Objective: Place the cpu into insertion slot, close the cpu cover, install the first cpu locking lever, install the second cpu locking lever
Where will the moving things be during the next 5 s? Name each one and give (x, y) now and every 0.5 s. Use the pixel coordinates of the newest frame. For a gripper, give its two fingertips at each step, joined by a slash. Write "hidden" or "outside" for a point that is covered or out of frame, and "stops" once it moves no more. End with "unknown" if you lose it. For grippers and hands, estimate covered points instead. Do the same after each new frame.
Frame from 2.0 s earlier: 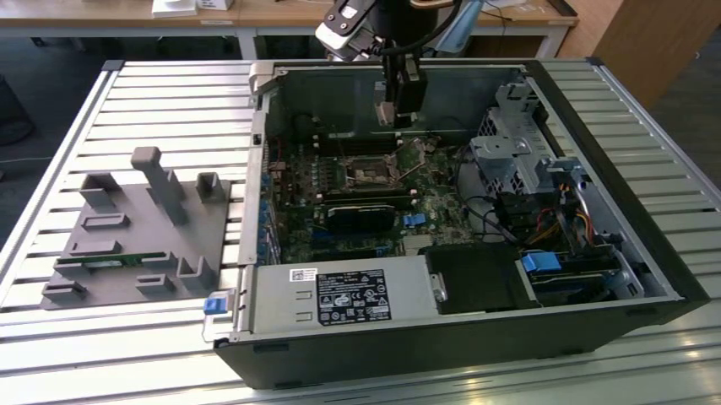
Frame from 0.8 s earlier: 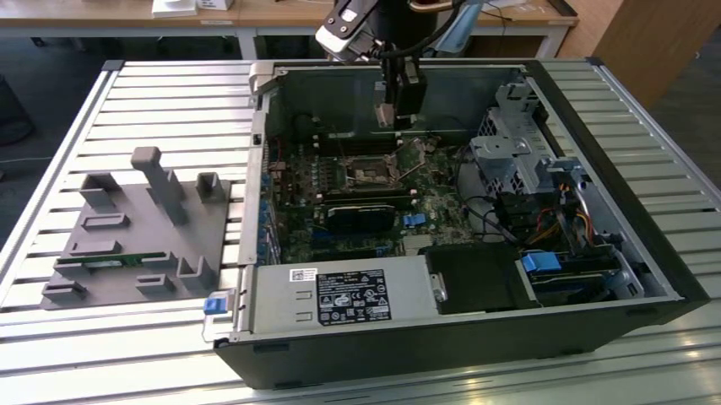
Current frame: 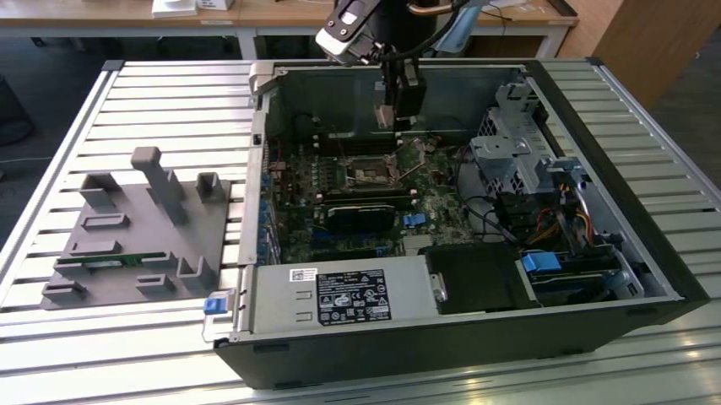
square CPU chip: (392, 123) (392, 124) (392, 125) (392, 128) (391, 132) (390, 135) (389, 139) (388, 143) stops
gripper: (399, 139)/(393, 117) (399, 140)/(392, 118) (399, 142)/(392, 120) (398, 145)/(392, 123) (398, 148)/(391, 126) (396, 151)/(390, 129) (395, 155)/(389, 133) (394, 158)/(388, 137) stops

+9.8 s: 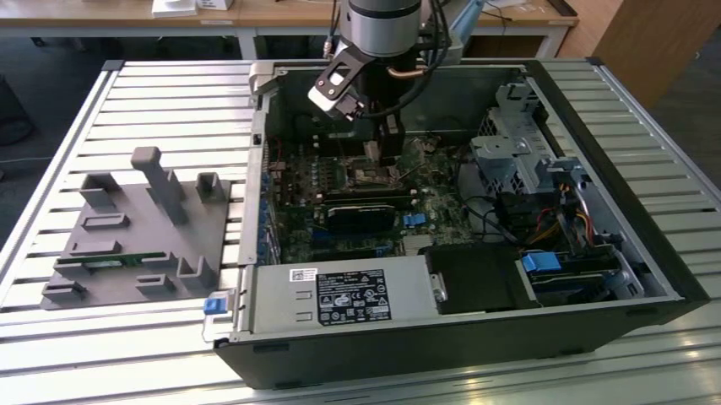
square CPU chip: (377, 158) (377, 159) (377, 160) (376, 161) (375, 163) (374, 165) (373, 166) stops
gripper: (385, 172)/(380, 151) (385, 173)/(380, 152) (385, 175)/(379, 153) (384, 175)/(379, 154) (382, 176)/(377, 156) (380, 178)/(375, 157) (378, 179)/(373, 159) (376, 180)/(372, 160) stops

